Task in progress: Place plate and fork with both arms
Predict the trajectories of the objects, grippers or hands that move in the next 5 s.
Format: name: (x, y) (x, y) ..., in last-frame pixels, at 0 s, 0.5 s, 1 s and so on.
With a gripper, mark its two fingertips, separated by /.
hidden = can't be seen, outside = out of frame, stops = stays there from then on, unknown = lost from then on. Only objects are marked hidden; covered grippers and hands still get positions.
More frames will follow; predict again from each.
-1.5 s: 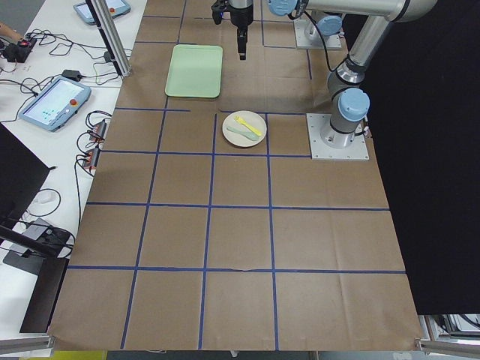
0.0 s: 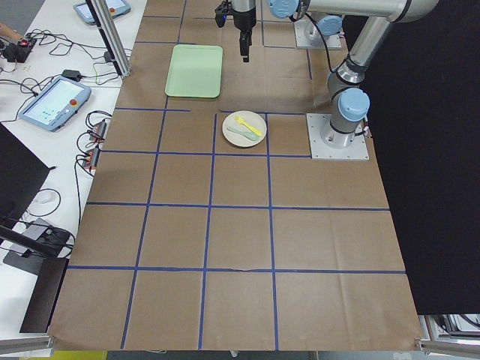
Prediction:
round white plate: (245, 128) (245, 128) (245, 128) (245, 128) (245, 128) (245, 128) (245, 128) (244, 128) (238, 116) (232, 104) (214, 86)
yellow plastic fork: (247, 125) (247, 125) (247, 125) (247, 125) (247, 125) (247, 125) hidden hidden hidden (232, 99) hidden
robot's left gripper: (247, 62)/(249, 47) (245, 78)/(250, 62) (238, 106)/(245, 90) (231, 130)/(240, 114) (227, 144)/(236, 127) (228, 148)/(236, 132) (233, 147)/(237, 138) (235, 143)/(235, 142) (233, 138)/(233, 137) (225, 122)/(225, 121) (207, 96)/(207, 95)

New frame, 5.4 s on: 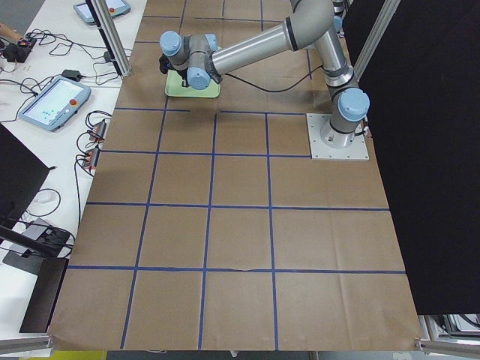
robot's left gripper: (192, 82)/(192, 81) (183, 82)/(183, 81) (187, 82)/(187, 81) (189, 81)/(189, 80) (190, 78)/(191, 64) (201, 63)/(203, 46) (230, 47)/(233, 32) (249, 46)/(252, 30) stops
robot's right gripper: outside outside outside outside outside outside outside outside (210, 11)/(209, 0) (199, 33)/(199, 22) (198, 46)/(199, 35)

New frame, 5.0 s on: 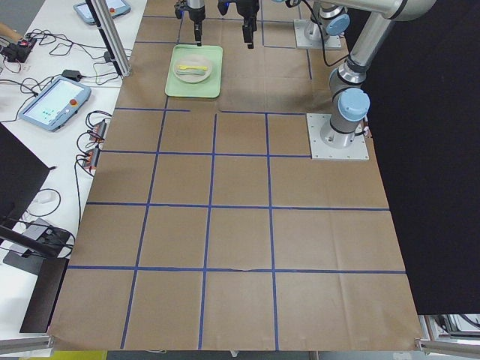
robot's right gripper: (198, 45)/(199, 34) (197, 55)/(197, 46) (194, 59)/(194, 52) (192, 63)/(192, 57) (191, 68)/(191, 62) (191, 69)/(191, 64) (191, 70)/(192, 65) (191, 69)/(191, 66) (191, 68)/(191, 66) (191, 67)/(191, 65) (190, 64)/(191, 62)

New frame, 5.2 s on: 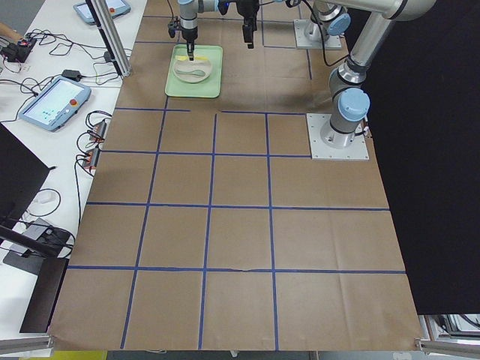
yellow plastic fork: (191, 58) (192, 54) (193, 50) stops
robot's left gripper: (251, 49)/(254, 32) (251, 48)/(254, 32) (251, 48)/(254, 32) (251, 49)/(254, 32) (251, 49)/(254, 32) (250, 46)/(253, 30) (248, 46)/(249, 30) (242, 49)/(244, 34) stops
robot's right gripper: (191, 59)/(191, 57) (190, 51)/(190, 49) (190, 42)/(190, 40) (194, 48)/(194, 46) (194, 50)/(194, 48) (193, 50)/(193, 44) (193, 42)/(194, 31) (200, 26)/(201, 15) (213, 7)/outside outside outside

